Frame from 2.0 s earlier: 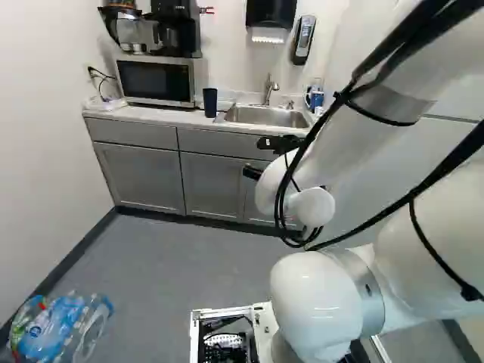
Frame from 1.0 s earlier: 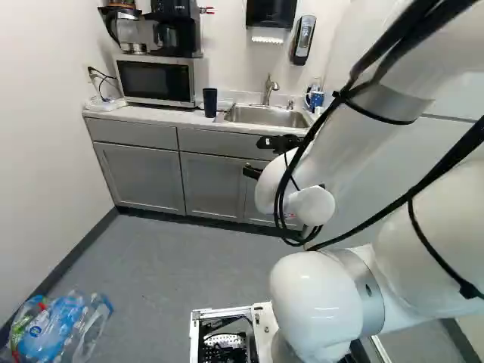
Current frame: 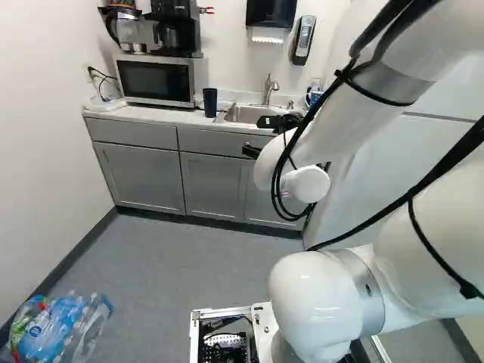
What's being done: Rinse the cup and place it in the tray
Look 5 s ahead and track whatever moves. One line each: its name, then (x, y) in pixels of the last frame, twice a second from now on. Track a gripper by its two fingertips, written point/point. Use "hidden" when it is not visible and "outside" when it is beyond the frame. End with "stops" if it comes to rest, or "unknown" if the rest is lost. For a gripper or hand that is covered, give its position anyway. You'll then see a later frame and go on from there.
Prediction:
black robot gripper: (244, 148)/(278, 152) (243, 138)/(277, 142) (241, 127)/(276, 131) (240, 116)/(275, 120) (238, 108)/(275, 112) (237, 100)/(274, 104) (236, 94)/(274, 97) (236, 87)/(274, 90) (236, 81)/(274, 84) (236, 76)/(274, 79) (236, 72)/(275, 75)

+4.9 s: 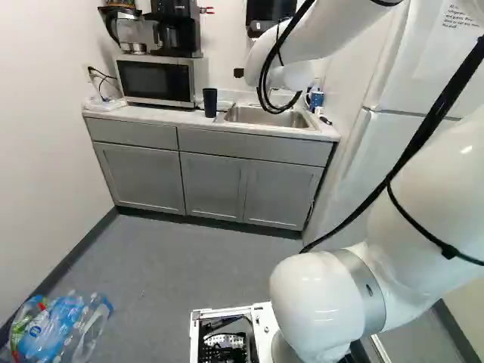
dark blue cup: (210, 102) (210, 103) (209, 103) (206, 106) (206, 109) (205, 112) (201, 113) stops
black robot gripper: (236, 73)/(275, 76) (236, 72)/(275, 75) (236, 71)/(275, 74) (236, 70)/(275, 73) (236, 70)/(275, 73) (236, 70)/(275, 73) (236, 70)/(275, 73) (236, 70)/(275, 73) (238, 70)/(276, 73) (242, 70)/(278, 73) (247, 71)/(280, 74)

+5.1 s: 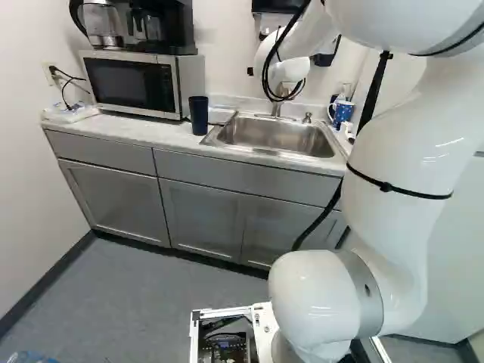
black robot gripper: (248, 72)/(281, 74) (250, 76)/(281, 78) (250, 79)/(279, 81) (252, 78)/(279, 80) (252, 75)/(280, 77) (254, 74)/(282, 76) (256, 73)/(285, 75) (258, 73)/(289, 75) (261, 74)/(294, 76) (264, 76)/(298, 79) (266, 85)/(304, 88)

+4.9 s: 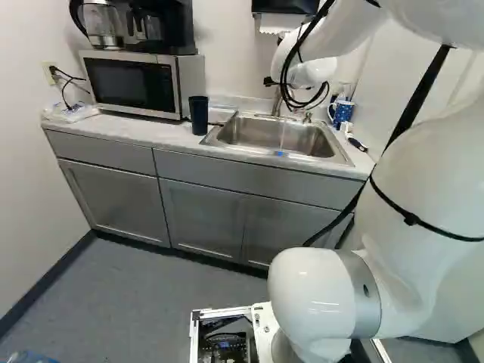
black robot gripper: (265, 82)/(302, 85) (267, 99)/(308, 102) (267, 112)/(310, 116) (267, 116)/(311, 119) (260, 116)/(304, 120) (248, 117)/(292, 120) (236, 118)/(279, 121) (223, 118)/(266, 121) (210, 117)/(253, 120) (197, 116)/(237, 119) (190, 116)/(230, 119)

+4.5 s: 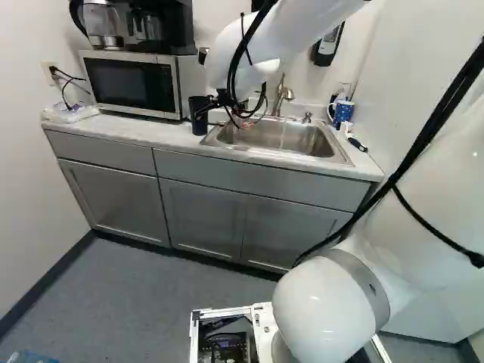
dark blue cup: (199, 115) (199, 115) (199, 115) (199, 115) (199, 115) (199, 115) (199, 115) (199, 115) (199, 114) (199, 113) (206, 106)
black robot gripper: (197, 116)/(237, 119) (190, 116)/(230, 119) (184, 116)/(222, 119) (181, 116)/(217, 119) (182, 115)/(217, 118) (182, 115)/(216, 118) (182, 116)/(215, 118) (183, 115)/(214, 118) (186, 114)/(212, 116) (188, 112)/(209, 114) (195, 104)/(217, 106)

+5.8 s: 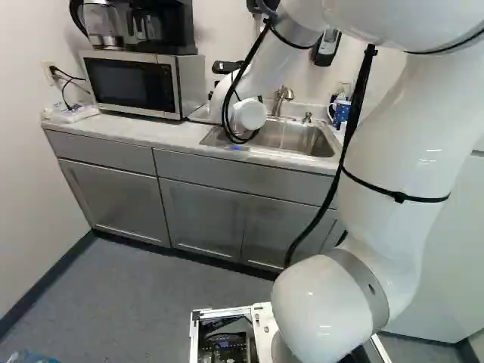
black robot gripper: (211, 97)/(233, 99) (222, 98)/(244, 101) (232, 103)/(253, 105) (242, 107)/(263, 109) (249, 112)/(270, 114) (256, 114)/(276, 116) (263, 113)/(283, 115) (270, 112)/(291, 115) stops

